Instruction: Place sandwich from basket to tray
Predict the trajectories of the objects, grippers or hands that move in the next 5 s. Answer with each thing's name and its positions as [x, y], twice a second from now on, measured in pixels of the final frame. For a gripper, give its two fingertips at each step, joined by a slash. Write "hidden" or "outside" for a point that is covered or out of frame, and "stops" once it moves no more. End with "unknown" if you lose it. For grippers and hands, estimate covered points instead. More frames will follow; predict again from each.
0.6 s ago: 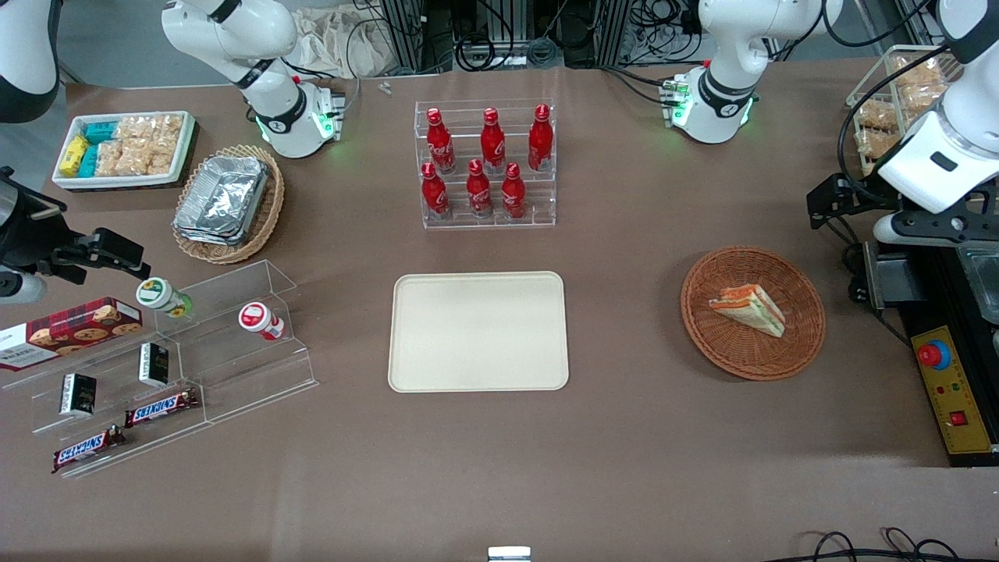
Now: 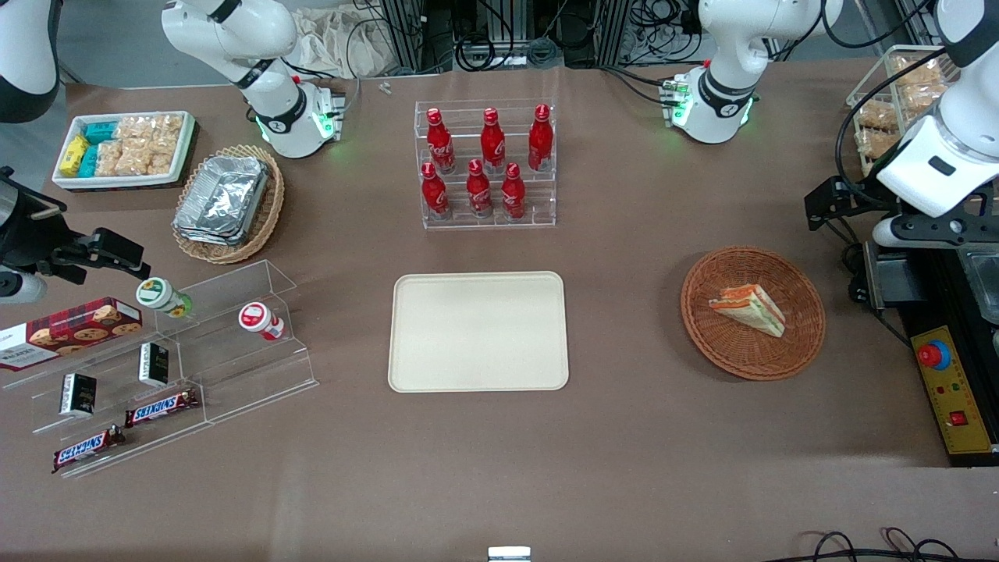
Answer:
triangular sandwich: [749, 309] [749, 309] [749, 309] [749, 309] [749, 309] [749, 306] [739, 274] [630, 288] [556, 318] [544, 327] [543, 329]
gripper: [810, 226]/[877, 227] [808, 250]/[864, 232] [786, 312]/[820, 276] [756, 315]/[777, 278] [743, 323]/[761, 287] [746, 312]/[753, 297] [735, 266]/[743, 259] [620, 259]/[630, 258] [550, 295]/[560, 296] [541, 317]/[548, 317] [527, 321]/[559, 323]

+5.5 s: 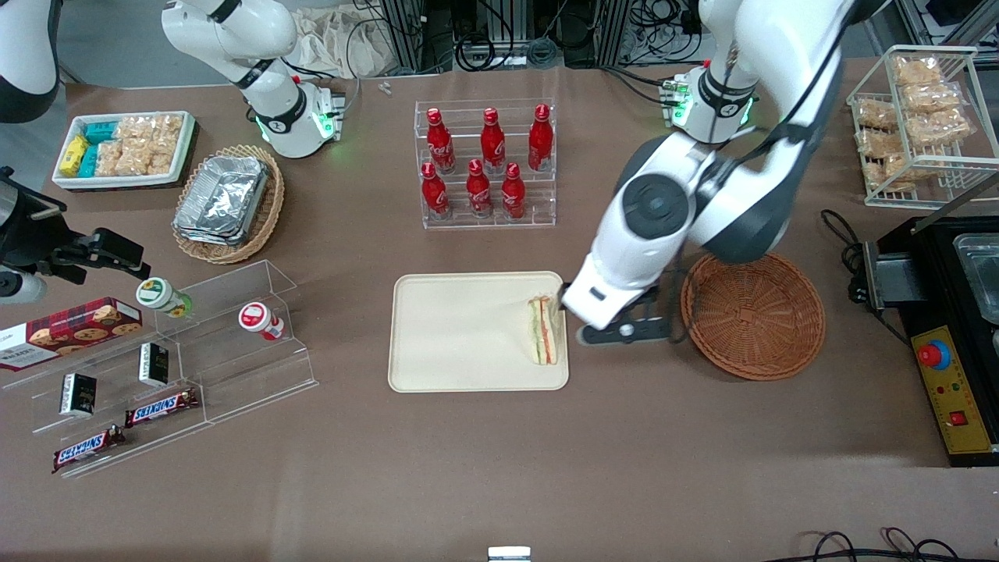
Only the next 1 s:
gripper: [574, 312]/[626, 308] [671, 285]/[729, 283] [783, 243]/[848, 246]

